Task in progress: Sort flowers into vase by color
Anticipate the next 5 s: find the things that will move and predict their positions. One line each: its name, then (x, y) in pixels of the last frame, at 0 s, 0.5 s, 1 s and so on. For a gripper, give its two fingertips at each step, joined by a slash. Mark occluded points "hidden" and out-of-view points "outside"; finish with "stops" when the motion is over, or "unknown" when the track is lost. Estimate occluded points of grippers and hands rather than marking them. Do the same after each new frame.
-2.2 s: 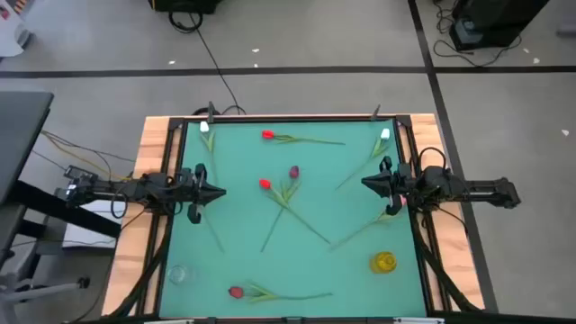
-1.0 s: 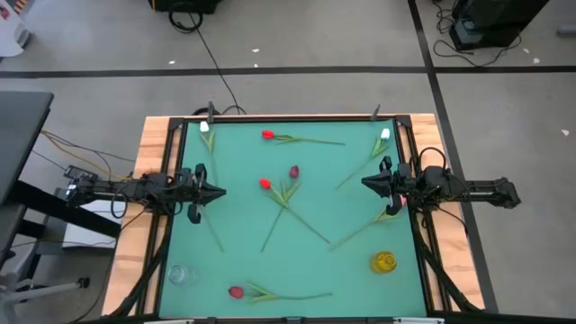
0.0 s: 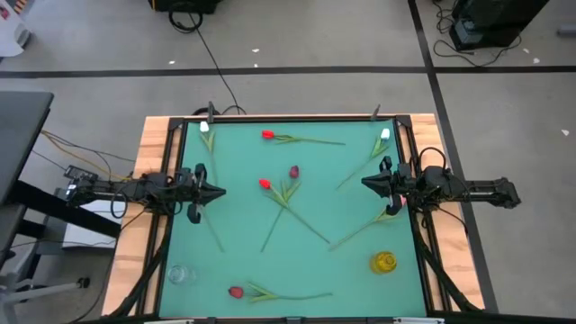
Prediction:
white tulip: (211, 154) (211, 154) (211, 154) (211, 154) (211, 154) (211, 154) (211, 154) (211, 154) (211, 154) (212, 150) (226, 140)
robot's left gripper: (225, 192)/(225, 194) (224, 184)/(224, 185) (224, 169)/(224, 169) (231, 169)/(231, 170) (228, 169)/(229, 169) (219, 170)/(225, 168) (209, 156)/(217, 154) (207, 155)/(214, 155) (210, 156)/(213, 156) (215, 154)/(215, 154) (232, 146)/(232, 146)
robot's right gripper: (362, 182)/(361, 180) (362, 182)/(361, 180) (372, 154)/(372, 153) (355, 173)/(355, 173) (346, 182)/(346, 182) (344, 187)/(344, 187) (343, 187)/(344, 188) (343, 184)/(344, 185) (344, 187)/(344, 188) (344, 183)/(345, 184) (342, 174)/(342, 174)

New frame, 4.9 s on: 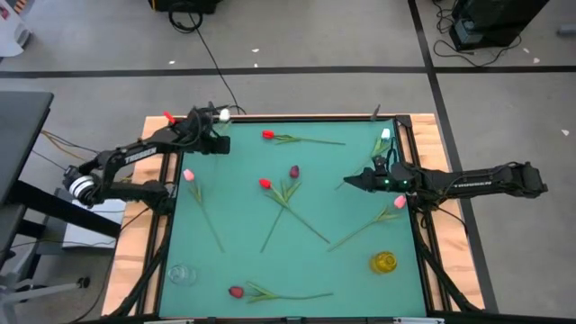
white tulip: (219, 140) (254, 141) (274, 150) (278, 161) (280, 164) (281, 166) (282, 171) (283, 168) (258, 185) (234, 202) (187, 223)
robot's left gripper: (223, 147)/(223, 148) (259, 146)/(259, 146) (277, 161)/(277, 162) (278, 166)/(278, 166) (284, 169)/(284, 170) (283, 174)/(283, 180) (284, 173)/(284, 177) (285, 175)/(285, 175) (282, 176)/(282, 176) (243, 196)/(243, 196) (178, 240)/(178, 240)
robot's right gripper: (343, 178)/(344, 179) (322, 163)/(323, 159) (287, 157)/(289, 151) (279, 166)/(280, 158) (278, 167)/(278, 162) (279, 169)/(279, 169) (280, 172)/(280, 171) (281, 174)/(281, 168) (287, 167)/(288, 160) (314, 147)/(316, 140) (306, 148)/(311, 145)

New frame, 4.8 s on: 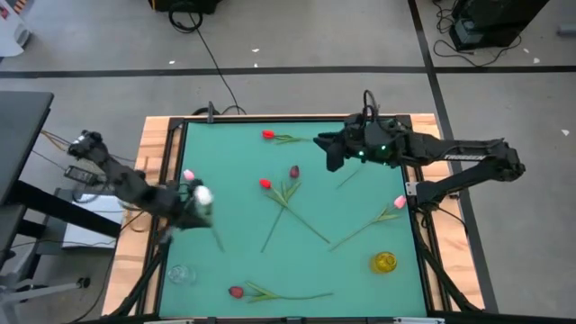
white tulip: (206, 212) (158, 238) (155, 253) (155, 258) (162, 264) (164, 257) (169, 262) (173, 265) (173, 266) (177, 265) (185, 260)
robot's left gripper: (209, 227)/(209, 227) (160, 246)/(160, 246) (158, 259)/(158, 259) (158, 266)/(158, 266) (164, 265)/(164, 265) (166, 264)/(161, 267) (165, 261)/(156, 269) (169, 267)/(158, 274) (181, 267)/(167, 278) (183, 272)/(170, 280) (196, 264)/(189, 271)
robot's right gripper: (314, 141)/(318, 137) (294, 165)/(299, 163) (295, 163)/(300, 162) (295, 163)/(300, 162) (295, 167)/(299, 165) (292, 173)/(297, 171) (291, 180)/(296, 176) (292, 186)/(298, 178) stops

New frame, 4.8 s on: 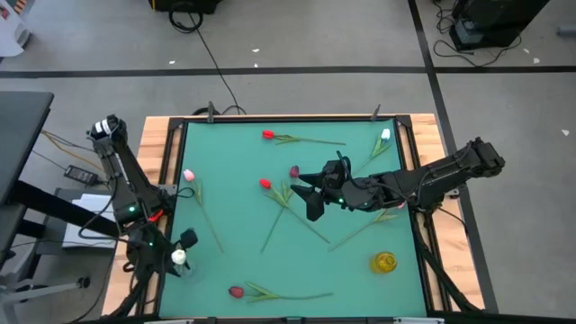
white tulip: (182, 263) (189, 255) (196, 247) stops
white tulip: (368, 157) (368, 157) (368, 157) (368, 157) (368, 157) (368, 157) (368, 157) (369, 157) (372, 157) (338, 150) (310, 146)
clear glass vase: (187, 273) (194, 270) (200, 266) stops
robot's left gripper: (188, 270)/(180, 276) (203, 260)/(195, 268) (204, 258)/(194, 271) (180, 241)/(171, 256) (177, 203)/(180, 212) (182, 193)/(189, 197) (225, 192)/(232, 195) (242, 184)/(249, 187) (244, 182)/(251, 185) (264, 173)/(269, 178) (290, 163)/(293, 171)
robot's right gripper: (291, 187)/(299, 177) (291, 188)/(299, 178) (291, 193)/(298, 180) (289, 193)/(297, 180) (309, 180)/(320, 175) (363, 184)/(379, 183) (363, 167)/(378, 168) (367, 156)/(378, 159) (369, 157)/(371, 158) (329, 147)/(329, 147) (305, 151)/(305, 151)

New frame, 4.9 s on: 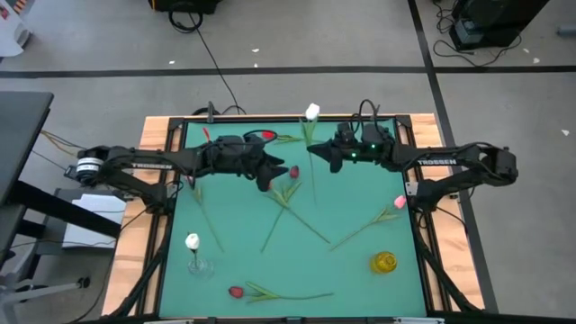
white tulip: (311, 145) (309, 149) (307, 154) (308, 148) (308, 148) (300, 148) (263, 151) (189, 192) (175, 217) (171, 232) (170, 237)
robot's left gripper: (284, 162)/(289, 170) (301, 157)/(304, 164) (311, 158)/(312, 162) (311, 159)/(313, 166) (311, 155)/(313, 161) (308, 157)/(308, 157) (265, 156)/(265, 156) (196, 201)/(196, 201) (178, 225)/(177, 226) (177, 243)/(177, 243) (183, 241)/(183, 241)
robot's right gripper: (307, 149)/(307, 149) (303, 155)/(303, 155) (303, 159)/(303, 159) (304, 153)/(304, 152) (304, 152)/(304, 151) (303, 155)/(303, 155) (310, 151)/(313, 146) (310, 159)/(314, 156) (305, 175)/(310, 174) stops

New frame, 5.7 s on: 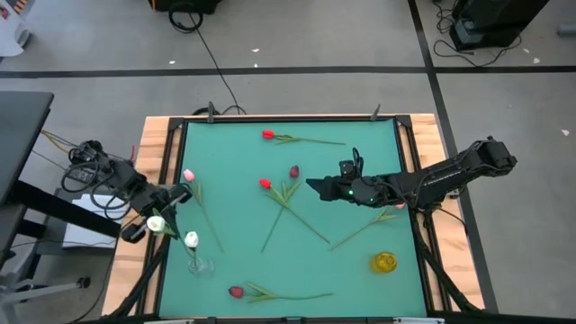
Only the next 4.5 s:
white tulip: (169, 237) (172, 239) (174, 242) (183, 248) (186, 253) (183, 252) stops
robot's left gripper: (179, 240)/(178, 240) (176, 242)/(176, 243) (180, 244)/(180, 245) (189, 249)/(187, 250) (186, 250)/(175, 257) (187, 210)/(181, 219) (185, 185)/(187, 191) (190, 177)/(195, 181) (219, 189)/(224, 191) (242, 188)/(248, 189)
robot's right gripper: (306, 180)/(311, 180) (306, 180)/(310, 180) (306, 180)/(310, 180) (305, 184)/(309, 183) (304, 185)/(309, 185) (310, 191)/(316, 192) (315, 186)/(322, 188) (321, 183)/(330, 182) (327, 187)/(334, 185) (298, 187)/(304, 184)

